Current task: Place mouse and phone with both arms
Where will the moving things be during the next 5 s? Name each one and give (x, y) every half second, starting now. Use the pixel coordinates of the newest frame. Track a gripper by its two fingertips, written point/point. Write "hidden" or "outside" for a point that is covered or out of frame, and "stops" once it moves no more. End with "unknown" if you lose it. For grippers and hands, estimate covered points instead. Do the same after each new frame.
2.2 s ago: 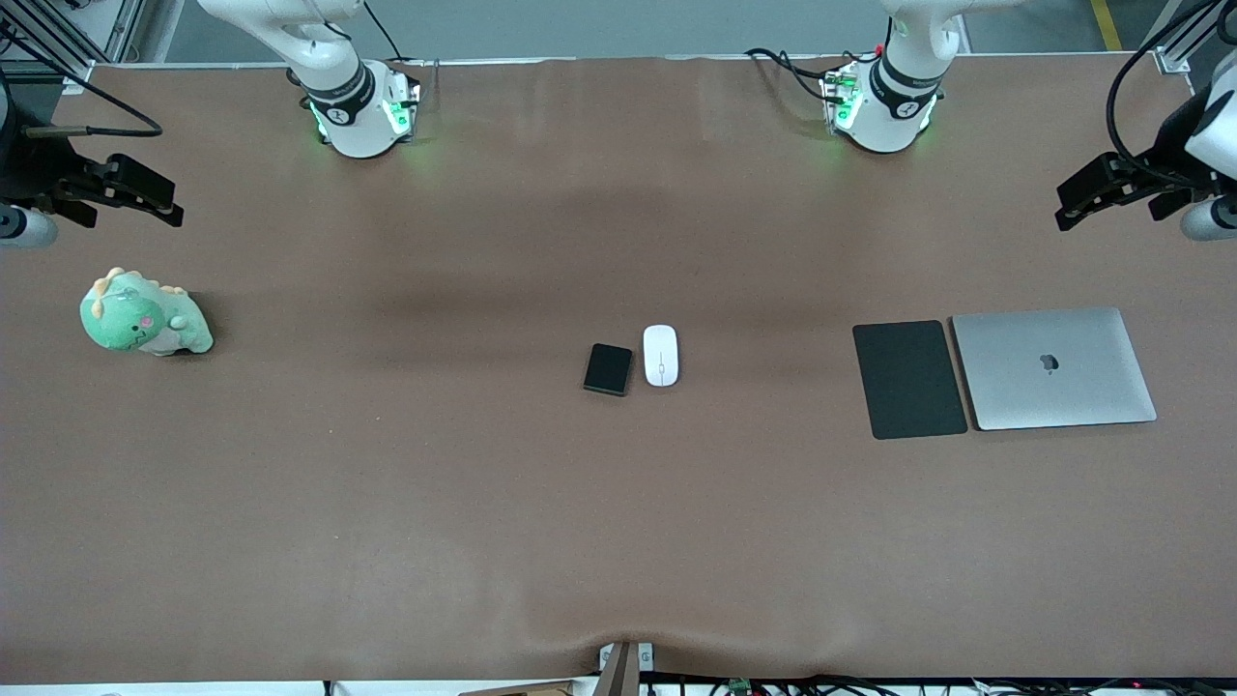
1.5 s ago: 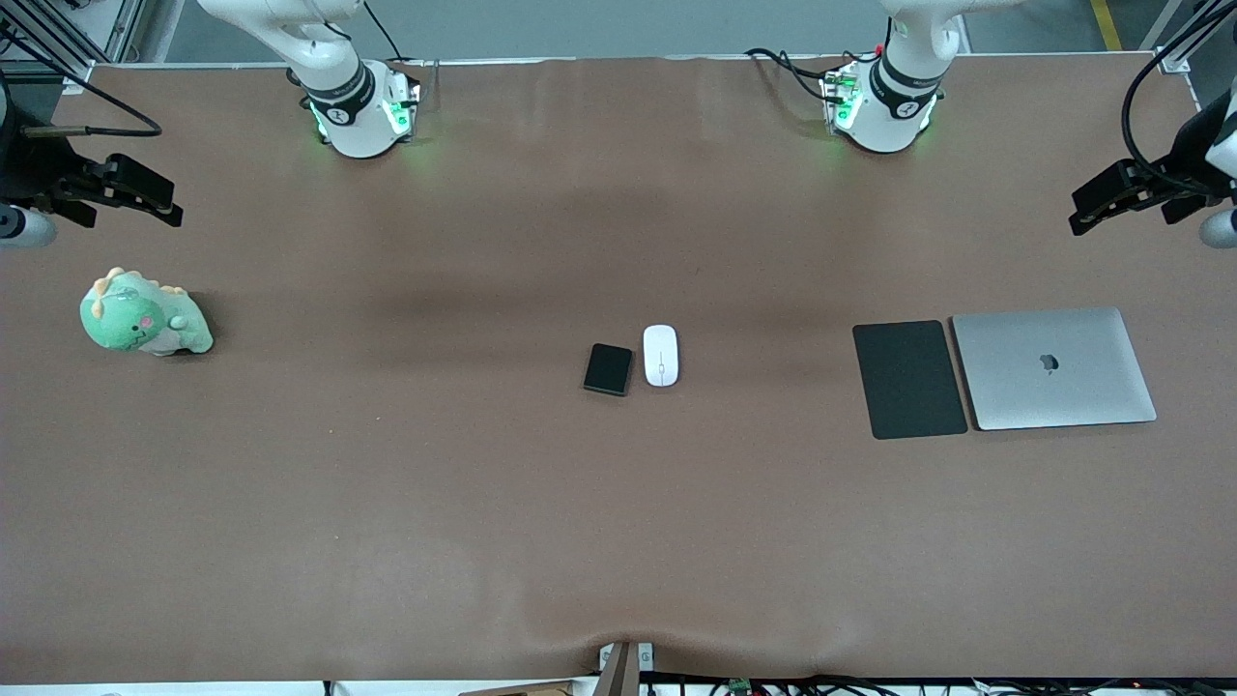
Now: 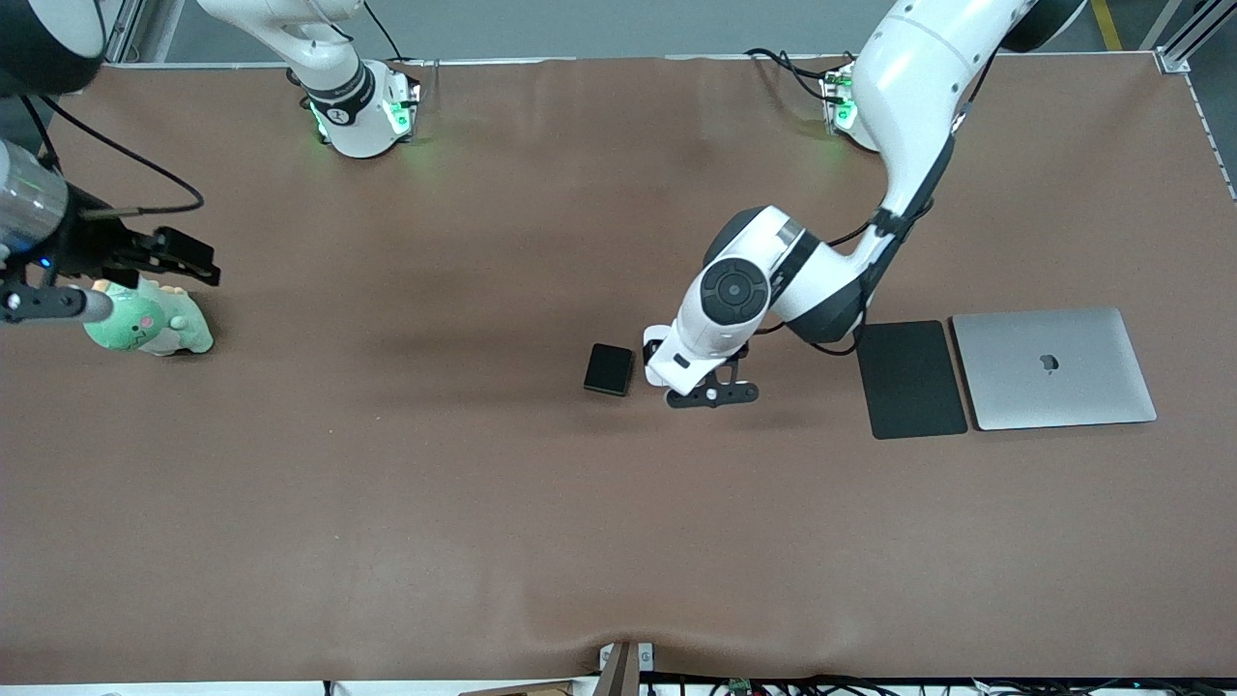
white computer mouse: (661, 354) hidden hidden hidden hidden hidden (931, 376) (925, 384) (917, 391) stops
robot's left gripper: (661, 361)/(715, 357) (641, 366)/(686, 361) (639, 364)/(682, 359) (644, 364)/(676, 361) (734, 394)/(769, 391) (914, 386)/(952, 387) (911, 383)/(946, 387) (908, 395)/(942, 399) (900, 397)/(933, 400) (909, 406)/(964, 410) (1016, 384)/(1090, 380)
robot's right gripper: (141, 280)/(215, 277) (241, 315)/(310, 303) (307, 319)/(372, 304) (410, 309)/(475, 305) (445, 322)/(506, 322) (543, 331)/(599, 337) (565, 354)/(616, 361) (583, 368)/(632, 377) (585, 373)/(633, 381) (584, 374)/(631, 386) (586, 386)/(626, 398)

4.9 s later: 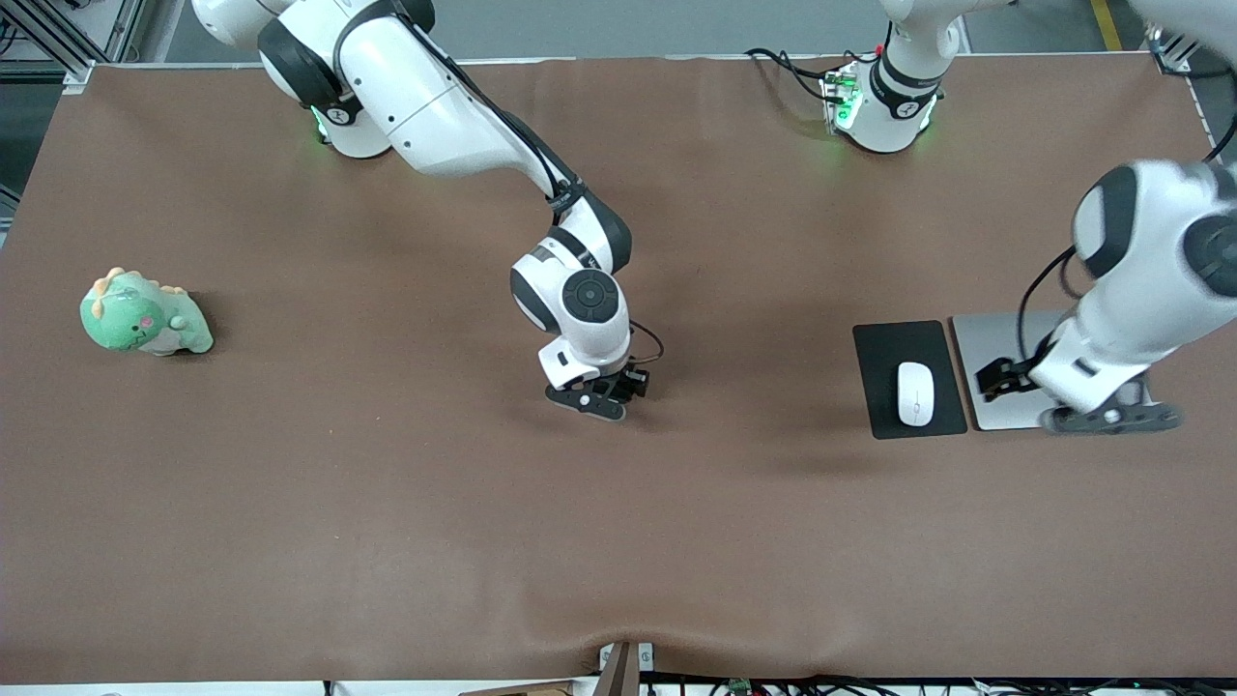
small black phone: hidden (537, 391) (445, 383) (313, 378) (253, 373) (245, 368) stops
robot's left gripper: (989, 396)/(1058, 394) (1097, 323)/(1187, 312) (1094, 281)/(1187, 270) (1078, 257)/(1168, 248) (1071, 255)/(1159, 246) (1072, 252)/(1160, 243) (1070, 250)/(1159, 241) (1064, 250)/(1151, 242) (1067, 250)/(1154, 241) (1071, 239)/(1158, 230) (1072, 233)/(1160, 224)
robot's right gripper: (589, 382)/(628, 393) (547, 392)/(588, 410) (411, 387)/(456, 402) (274, 388)/(320, 394) (224, 384)/(266, 388) (218, 377)/(259, 381) (225, 379)/(264, 382) (219, 378)/(259, 380) (201, 383)/(250, 384) (217, 382)/(277, 383) (174, 301)/(244, 302)

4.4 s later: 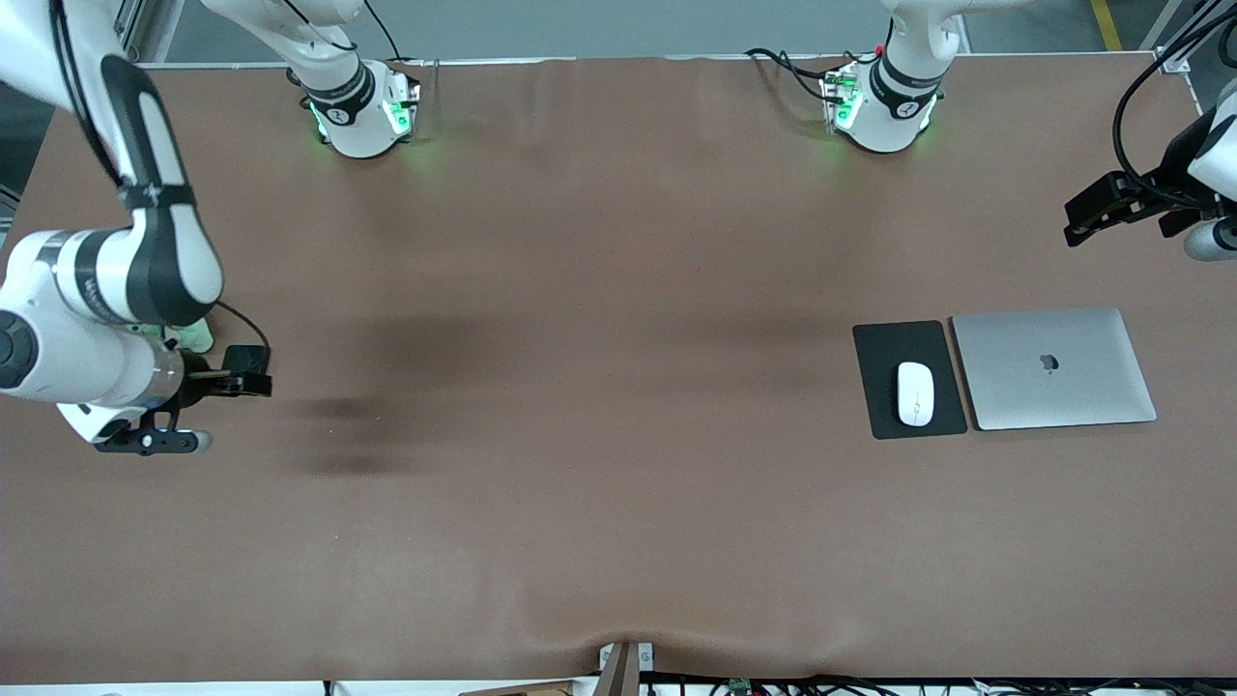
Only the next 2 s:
robot's right gripper: (208, 389)/(266, 390) (186, 319)/(254, 319) (136, 233)/(211, 232) (101, 230)/(177, 229) unknown

